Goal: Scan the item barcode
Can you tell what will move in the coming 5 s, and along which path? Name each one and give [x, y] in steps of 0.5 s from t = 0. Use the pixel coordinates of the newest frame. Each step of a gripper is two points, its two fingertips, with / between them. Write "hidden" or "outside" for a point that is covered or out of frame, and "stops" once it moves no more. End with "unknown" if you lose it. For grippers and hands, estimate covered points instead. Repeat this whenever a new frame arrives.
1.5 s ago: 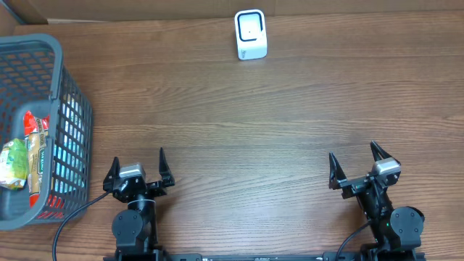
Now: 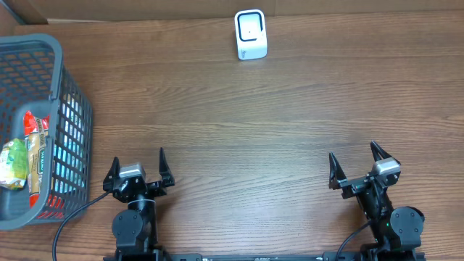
robot's left gripper: [120, 158]/[158, 151] [120, 158]/[158, 151] [120, 158]/[158, 151] [120, 158]/[158, 151] [120, 158]/[158, 151] [120, 158]/[158, 151] [120, 158]/[158, 151] [119, 157]/[158, 150] [117, 155]/[156, 147] [111, 152]/[151, 144] [115, 120]/[158, 116]

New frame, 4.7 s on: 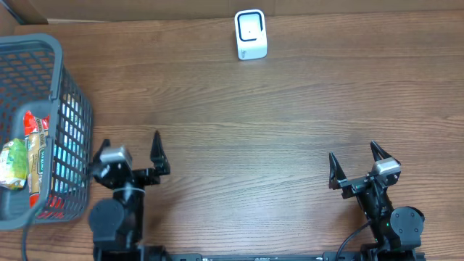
teal packet: [66, 164] hidden hidden hidden [66, 164] [66, 164] [66, 164] [66, 164] [68, 165] [74, 140] [81, 108]
robot's left gripper: [111, 140]/[154, 134] [113, 109]/[158, 104] [125, 96]/[170, 97] [118, 76]/[161, 70] [5, 97]/[44, 61] outside [24, 163]/[37, 133] [45, 170]/[64, 146] [66, 169]/[78, 154] [59, 155]/[60, 155] outside

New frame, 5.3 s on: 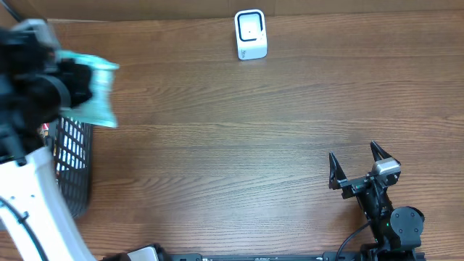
teal packet: [86, 88] [202, 107] [234, 138] stops
white tube with gold cap: [71, 133] [71, 133] [71, 133] [71, 133] [71, 133] [71, 133] [71, 133] [72, 133] [70, 130] [10, 100] [90, 82]
robot's left gripper: [94, 75]/[94, 75] [208, 98]/[208, 98] [229, 128]/[245, 122] [180, 80]/[216, 70] outside/[13, 76] outside/[28, 101] [46, 133]/[66, 116] [65, 134]/[84, 121] [71, 127]/[71, 127] outside [101, 77]/[101, 77]

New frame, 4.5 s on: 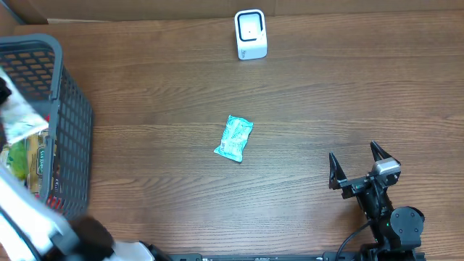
white tube with gold cap: [10, 100] [90, 82] [178, 119] [201, 130] stops
robot's left gripper: outside [101, 77]/[101, 77] [194, 115]/[194, 115] [197, 131]/[213, 127] [188, 91]/[204, 88] [119, 90]/[149, 80] [62, 123]/[88, 103] [79, 83]/[110, 66] [42, 80]/[74, 59] outside/[10, 74] [13, 131]/[35, 107]

